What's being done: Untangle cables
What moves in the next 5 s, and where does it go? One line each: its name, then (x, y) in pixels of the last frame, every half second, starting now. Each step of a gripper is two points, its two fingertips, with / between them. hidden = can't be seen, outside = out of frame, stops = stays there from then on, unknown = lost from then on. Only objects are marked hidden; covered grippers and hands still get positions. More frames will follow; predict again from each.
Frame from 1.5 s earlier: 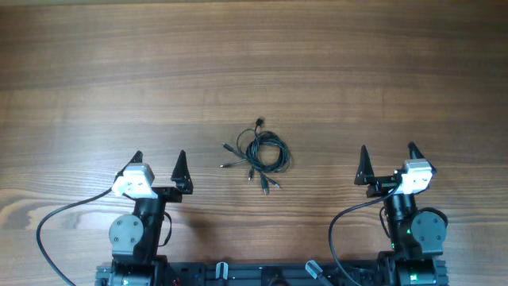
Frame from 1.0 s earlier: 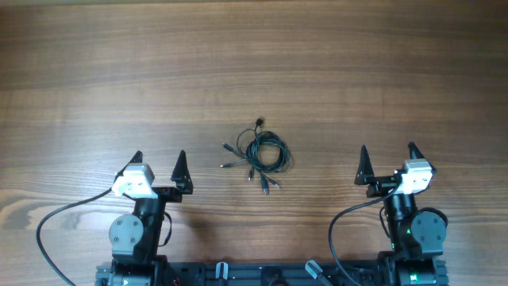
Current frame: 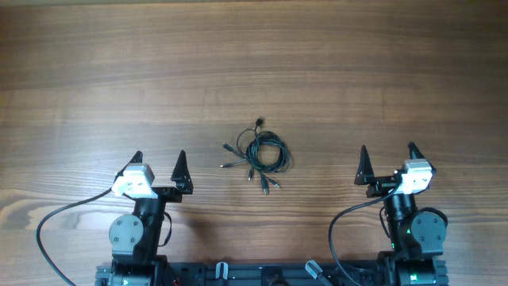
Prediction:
robot's left gripper: (141, 151)/(181, 151) (142, 151)/(182, 151) (144, 158)/(184, 159) (151, 147)/(190, 139) (175, 152)/(211, 139) (221, 165)/(255, 146) (239, 171)/(270, 151) (239, 178)/(264, 157) (243, 170)/(255, 160) (252, 160)/(252, 160) (257, 132)/(257, 132)

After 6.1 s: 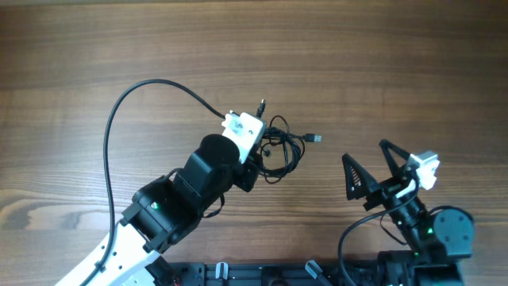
tangled black cables: (278, 149) (291, 150) (305, 151) (312, 153) (318, 155) (319, 156) (303, 152) (310, 153) (324, 173) (329, 160) (319, 162)
robot's left gripper: (258, 140)/(258, 140) (258, 140)/(259, 140) (291, 136)/(291, 137) (300, 142)/(300, 142) (311, 142)/(311, 142) (310, 145)/(310, 145) (275, 135)/(276, 135) (290, 139)/(290, 139) (311, 161)/(312, 162) (312, 168)/(312, 168) (297, 159)/(297, 160)
robot's right gripper: (345, 155)/(380, 142) (329, 152)/(358, 125) (325, 165)/(340, 141) (331, 155)/(341, 139) (329, 164)/(335, 147) (333, 161)/(337, 140) (335, 163)/(339, 139) (338, 133)/(353, 120) (323, 159)/(339, 131) (325, 130)/(351, 108) (326, 127)/(358, 105)

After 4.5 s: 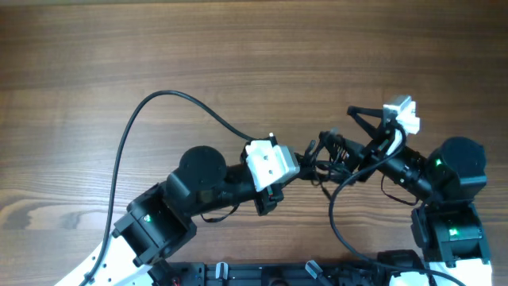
tangled black cables: (329, 160) (319, 162) (302, 152) (304, 153) (308, 155) (303, 145) (298, 136) (287, 115) (277, 93) (305, 90) (326, 97)
robot's left gripper: (312, 168)/(312, 168) (297, 159)/(297, 160) (283, 140)/(283, 140) (285, 144)/(285, 144) (287, 135)/(288, 135) (309, 149)/(309, 150) (275, 135)/(275, 135) (260, 118)/(260, 118) (256, 96)/(256, 96) (288, 91)/(289, 91) (306, 100)/(306, 100)
robot's right gripper: (325, 130)/(351, 108) (326, 127)/(358, 105) (314, 166)/(330, 123) (323, 131)/(355, 92) (320, 138)/(348, 100) (333, 117)/(369, 95) (376, 100)/(420, 107) (350, 111)/(390, 105) (337, 119)/(365, 117) (323, 135)/(341, 129) (322, 128)/(339, 122)

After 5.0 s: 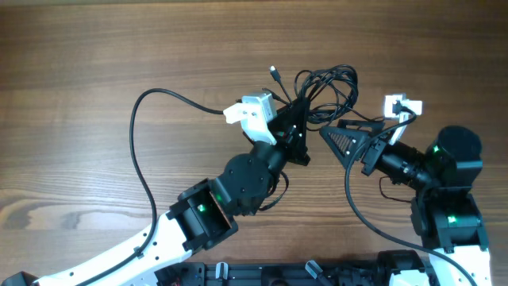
tangled black cables: (325, 97) (326, 96) (327, 94) (320, 90) (299, 80) (302, 80) (302, 83) (305, 89) (296, 96) (272, 104) (225, 108)
robot's left gripper: (306, 100)/(306, 100) (310, 100)/(310, 100) (315, 99)/(316, 99) (295, 91)/(296, 91) (279, 87)/(279, 87) (291, 96)/(292, 96) (292, 99)/(293, 99) (288, 100)/(289, 100) (297, 110)/(298, 110) (250, 114)/(251, 114) (186, 116)/(187, 116)
robot's right gripper: (322, 129)/(339, 123) (327, 115)/(348, 116) (346, 100)/(374, 108) (328, 115)/(351, 115) (311, 118)/(328, 110) (325, 91)/(354, 101) (332, 81)/(360, 92) (330, 80)/(359, 88) (354, 83)/(391, 99) (349, 98)/(388, 112) (357, 108)/(399, 120)

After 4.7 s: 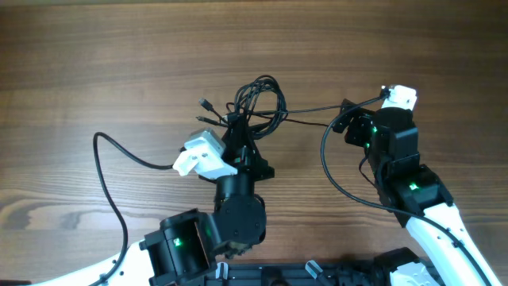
tangled black cables: (260, 109) (194, 107) (200, 122) (267, 146) (286, 149) (305, 152) (324, 155) (320, 128) (313, 107) (292, 108) (284, 109)
robot's left gripper: (238, 117)/(238, 117) (175, 120)/(176, 119) (181, 125)/(181, 125) (250, 138)/(251, 138) (284, 157)/(284, 158) (304, 163)/(304, 163) (277, 130)/(313, 171) (251, 119)/(296, 133) (255, 112)/(298, 123) (250, 107)/(293, 115) (264, 105)/(280, 107)
robot's right gripper: (347, 102)/(386, 113) (352, 111)/(394, 119) (298, 148)/(327, 125) (308, 155)/(340, 124) (313, 178)/(341, 137) (326, 164)/(327, 163) (339, 147)/(340, 146) (358, 114)/(359, 114) (323, 102)/(323, 102) (311, 99)/(312, 99) (303, 107)/(304, 107)

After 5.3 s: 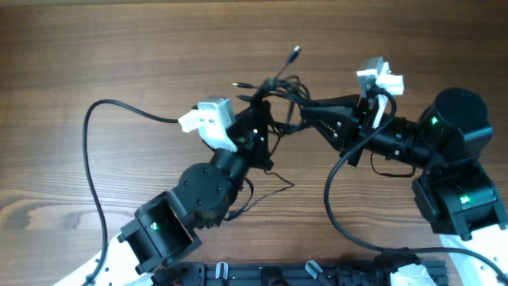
tangled black cables: (279, 109) (282, 117) (292, 141) (307, 151) (315, 137) (315, 130) (295, 123) (274, 114) (275, 102) (273, 95) (279, 93)
robot's left gripper: (264, 102)/(265, 102) (267, 105)/(267, 105) (273, 126)/(274, 126) (288, 129)/(288, 129) (300, 133)/(301, 133) (287, 128)/(287, 128) (261, 121)/(261, 122) (248, 117)/(248, 117) (247, 108)/(247, 108) (251, 100)/(252, 101) (255, 96)/(255, 96)
robot's right gripper: (303, 110)/(306, 106) (331, 111)/(359, 91) (316, 136)/(339, 106) (307, 159)/(322, 122) (348, 109)/(379, 101) (381, 100)/(429, 104) (422, 90)/(480, 108) (345, 115)/(394, 93) (324, 122)/(367, 97) (340, 92)/(371, 100) (296, 76)/(307, 95)

